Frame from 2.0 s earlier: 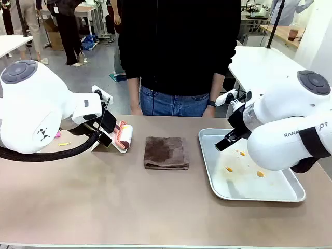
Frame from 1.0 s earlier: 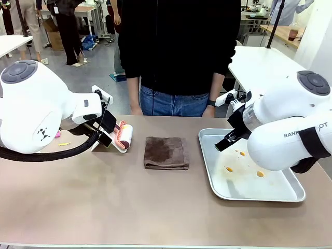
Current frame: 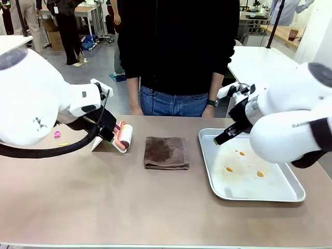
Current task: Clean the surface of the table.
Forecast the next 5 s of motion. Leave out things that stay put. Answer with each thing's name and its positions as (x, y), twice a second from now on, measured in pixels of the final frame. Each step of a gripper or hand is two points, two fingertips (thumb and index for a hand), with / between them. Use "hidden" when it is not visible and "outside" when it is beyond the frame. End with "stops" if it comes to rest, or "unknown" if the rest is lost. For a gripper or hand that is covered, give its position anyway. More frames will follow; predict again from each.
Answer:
robot's left gripper: (111, 143)/(93, 132) (82, 118)/(62, 110) (44, 112)/(37, 116) (15, 95)/(17, 108) (16, 123)/(16, 137) (27, 112)/(27, 127) (33, 111)/(31, 125) (54, 105)/(39, 115) (58, 104)/(39, 107) (70, 102)/(53, 105) (74, 101)/(57, 103)
robot's right gripper: (233, 131)/(215, 142) (262, 123)/(245, 126) (295, 136)/(285, 125) (322, 138)/(325, 116) outside (330, 143)/outside (326, 140)/(330, 119) (304, 122)/(295, 108) (261, 116)/(242, 113) (206, 118)/(186, 121) (198, 124)/(179, 127)

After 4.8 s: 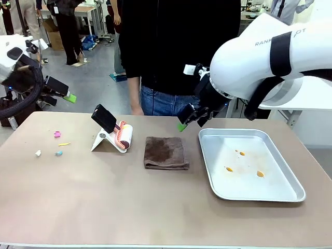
robot's left gripper: (75, 101)/(58, 104) (80, 105)/(65, 108) (92, 96)/(78, 110) (94, 99)/(78, 113) (96, 102)/(80, 115) (104, 105)/(89, 118) (107, 109)/(92, 121) (109, 113)/(93, 123) stops
robot's right gripper: (198, 125)/(179, 128) (198, 127)/(179, 130) (195, 141)/(174, 141) (188, 149)/(167, 147) (191, 149)/(169, 147) (192, 147)/(169, 145) (189, 148)/(167, 146) (191, 148)/(169, 147) (192, 149)/(170, 148) (192, 151)/(170, 151) (190, 153)/(168, 152)

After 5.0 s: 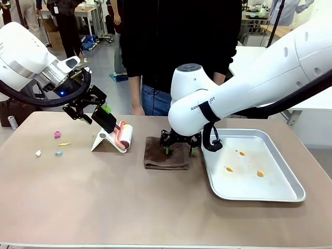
pink lint roller with black handle: (114, 128) (114, 128) (114, 128) (114, 126) (112, 117) (109, 108) (74, 103) (34, 103) (17, 117) (8, 110) (5, 102)
brown cloth: (167, 153) (167, 153) (168, 153) (168, 152) (169, 144) (170, 135) (204, 133) (247, 132) (285, 134) (297, 134) (306, 132)
robot's left gripper: (110, 114)/(94, 123) (108, 115)/(97, 121) (107, 117)/(103, 119) (107, 117)/(103, 119) (105, 109)/(101, 112) (101, 97)/(97, 100) (68, 89)/(66, 94) (8, 93)/(8, 99) outside outside outside
robot's right gripper: (190, 153)/(168, 152) (185, 153)/(170, 153) (178, 153)/(173, 153) (176, 153)/(175, 153) (174, 149)/(173, 149) (171, 130)/(170, 129) (197, 126)/(197, 125) (255, 120)/(256, 118) (294, 124)/(296, 122) (305, 129)/(306, 127) (326, 124)/(328, 122)

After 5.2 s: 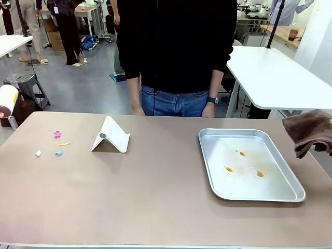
brown cloth: (310, 131) (309, 131) (309, 131) (309, 132) (308, 132) (307, 133) (277, 136) (263, 138) (261, 146) (259, 154) (255, 161)
hand on the right: (201, 120)/(204, 128) (205, 114)/(213, 124) (209, 108)/(221, 121) (212, 102)/(229, 118) (211, 104)/(228, 120) (211, 105)/(228, 120) (211, 105)/(227, 121) (210, 106)/(226, 122) (205, 107)/(217, 118) (200, 108)/(207, 115) (196, 110)/(199, 113)
robot's right gripper: (327, 124)/(330, 122) (326, 124)/(328, 123) (325, 124)/(328, 123) (325, 124)/(328, 123) (325, 124)/(328, 123) (319, 126)/(321, 125) (282, 131)/(282, 130) (265, 134)/(265, 134) (271, 144)/(270, 144) (268, 154)/(267, 153) (250, 160)/(249, 159)

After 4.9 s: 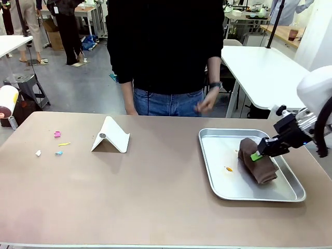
brown cloth: (257, 161) (247, 163) (238, 164) (228, 166) (238, 164) (249, 163) (257, 162) (261, 161) (265, 142) (285, 133) (310, 138)
hand on the left: (139, 121)/(135, 129) (140, 121)/(136, 129) (140, 121)/(136, 129) (141, 121)/(136, 129) (145, 120)/(141, 128) (150, 119)/(146, 127) (151, 119)/(147, 127) (148, 119)/(144, 127) stops
hand on the right: (196, 109)/(199, 112) (196, 113)/(200, 117) (197, 117)/(200, 123) (197, 120)/(200, 128) (201, 120)/(204, 128) (206, 120)/(209, 128) (206, 120)/(209, 128) (202, 120)/(205, 128) stops
robot's right gripper: (255, 159)/(253, 159) (234, 158)/(233, 158) (223, 161)/(222, 160) (219, 166)/(218, 166) (224, 164)/(223, 164) (237, 162)/(235, 162) (256, 162)/(254, 162) (258, 158)/(256, 158) (265, 134)/(264, 133) (286, 118)/(287, 117) (322, 130)/(323, 129)

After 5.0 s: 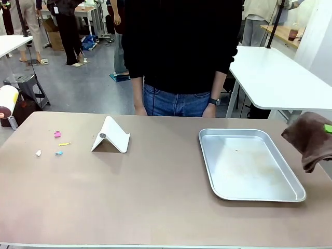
brown cloth: (310, 138) (315, 145) (314, 143) (289, 134) (259, 135) (247, 143) (245, 145) (244, 146) (247, 145) (252, 145) (246, 147)
robot's right gripper: (322, 130)/(323, 129) (328, 138)/(330, 136) (326, 136)/(328, 135) (292, 129)/(293, 128) (258, 130)/(257, 129) (247, 136)/(246, 135) (246, 143)/(245, 142) (245, 148)/(244, 147) (249, 148)/(248, 147) (258, 148)/(256, 147) (250, 148)/(249, 147)

